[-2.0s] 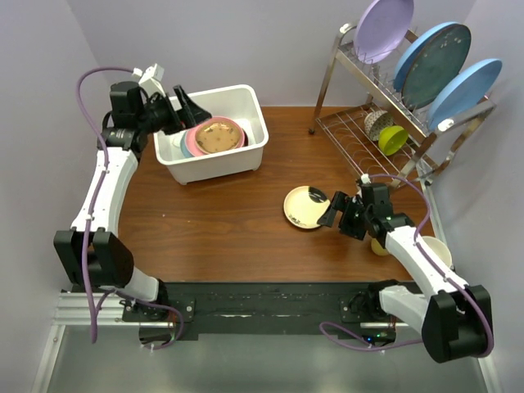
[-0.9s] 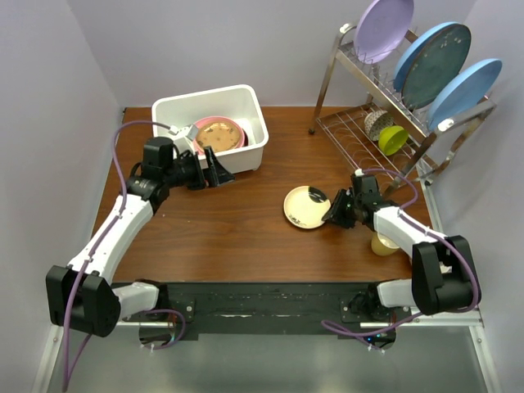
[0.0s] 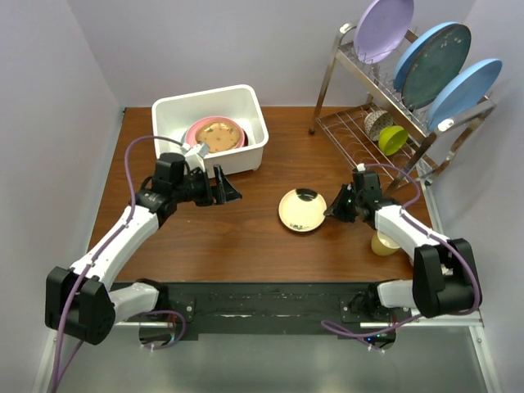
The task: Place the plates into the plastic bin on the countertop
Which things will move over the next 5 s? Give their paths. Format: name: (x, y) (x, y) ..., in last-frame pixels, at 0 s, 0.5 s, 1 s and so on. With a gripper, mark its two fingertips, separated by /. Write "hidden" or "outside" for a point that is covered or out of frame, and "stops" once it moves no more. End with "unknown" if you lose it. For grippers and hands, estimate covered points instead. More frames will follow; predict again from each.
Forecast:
robot's left gripper: (223, 198)/(241, 196) (249, 217)/(267, 216) (264, 224)/(281, 224) (283, 211)/(299, 211) (281, 208)/(299, 208) (277, 209)/(295, 210) (276, 210)/(294, 211) (275, 210)/(292, 211) (267, 206)/(284, 207) (265, 211)/(279, 211) (273, 207)/(279, 208)
robot's right gripper: (326, 213)/(326, 213) (328, 210)/(328, 210) (330, 211)/(330, 211) (332, 228)/(332, 228) (325, 223)/(339, 228) (321, 224)/(329, 228) (320, 222)/(326, 225) (318, 220)/(319, 220) stops

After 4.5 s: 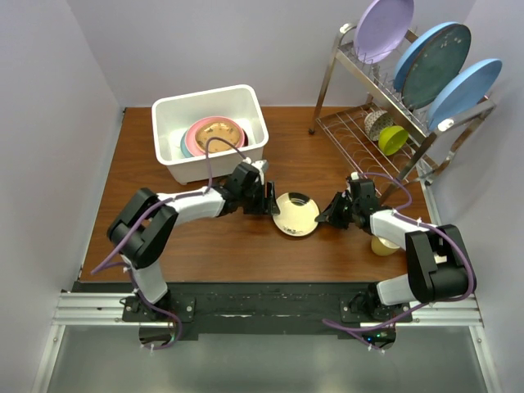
cream plate with dark patch: (296, 214) (296, 214) (296, 214) (296, 216) (296, 210) (292, 204) (291, 187) (281, 164) (261, 139) (232, 128) (218, 127)
robot's left gripper: (264, 211)/(279, 211) (273, 208)/(279, 208) (276, 209)/(279, 209) (277, 208)/(277, 208) (277, 205)/(277, 205) (272, 196)/(272, 196) (269, 183)/(269, 183) (265, 160)/(265, 160) (241, 138)/(241, 138) (210, 127)/(210, 127) (197, 128)/(197, 128)
robot's right gripper: (317, 219)/(318, 220) (317, 220)/(318, 220) (317, 220)/(318, 220) (311, 215)/(325, 222) (312, 214)/(331, 223) (314, 209)/(335, 217) (314, 206)/(334, 211) (314, 210)/(335, 215) (314, 213)/(334, 219) (313, 217)/(334, 222) (313, 217)/(333, 223)

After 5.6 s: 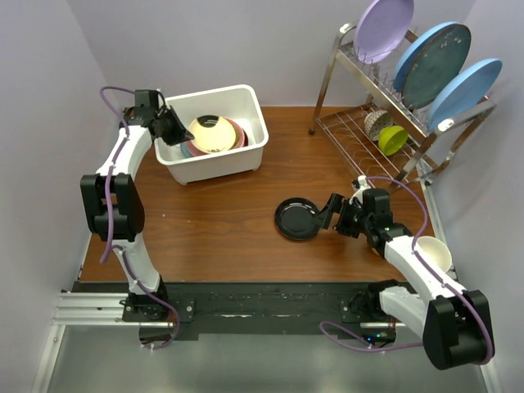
robot's left gripper: (192, 137)/(192, 137) (194, 138)/(194, 138) (186, 135)/(200, 125) (181, 118)/(200, 106) (208, 125)/(230, 121) (239, 187)/(260, 186) (247, 210)/(267, 208) (255, 220)/(274, 217) (266, 221)/(282, 218) (275, 220)/(286, 218) (281, 221)/(284, 221)

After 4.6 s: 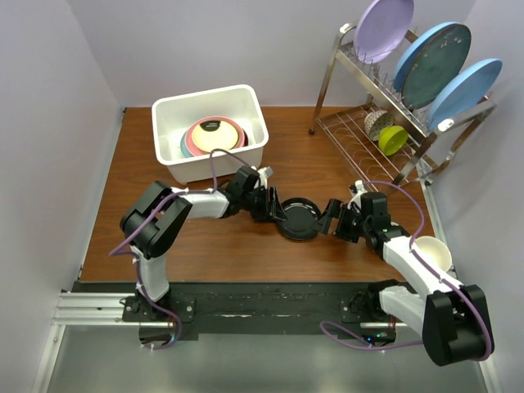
black plate: (299, 219) (303, 221) (301, 223) (298, 224) (290, 215) (275, 195) (265, 174) (249, 152) (229, 133) (218, 127) (215, 128)
robot's left gripper: (277, 220)/(286, 219) (281, 222)/(284, 221) (282, 223)/(282, 223) (278, 222)/(278, 222) (272, 215)/(272, 215) (253, 195)/(253, 195) (245, 177)/(245, 177) (227, 153)/(227, 153) (207, 141)/(207, 141) (197, 132)/(197, 132) (196, 135)/(196, 135)

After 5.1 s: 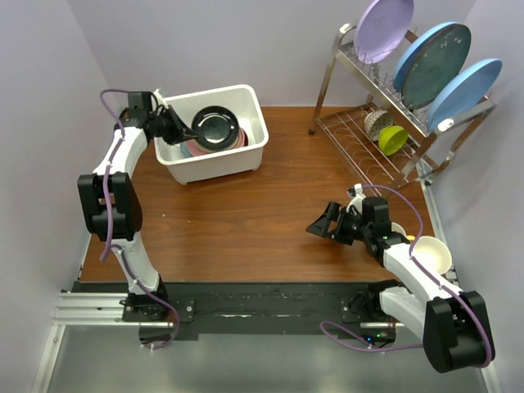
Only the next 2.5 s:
robot's left gripper: (196, 135)/(196, 135) (193, 136)/(198, 133) (183, 131)/(201, 119) (168, 104)/(190, 96) (178, 139)/(206, 139) (182, 195)/(211, 195)
robot's right gripper: (307, 228)/(325, 234) (307, 229)/(325, 234) (307, 229)/(325, 234) (311, 226)/(331, 232) (313, 223)/(337, 225) (311, 227)/(340, 224)

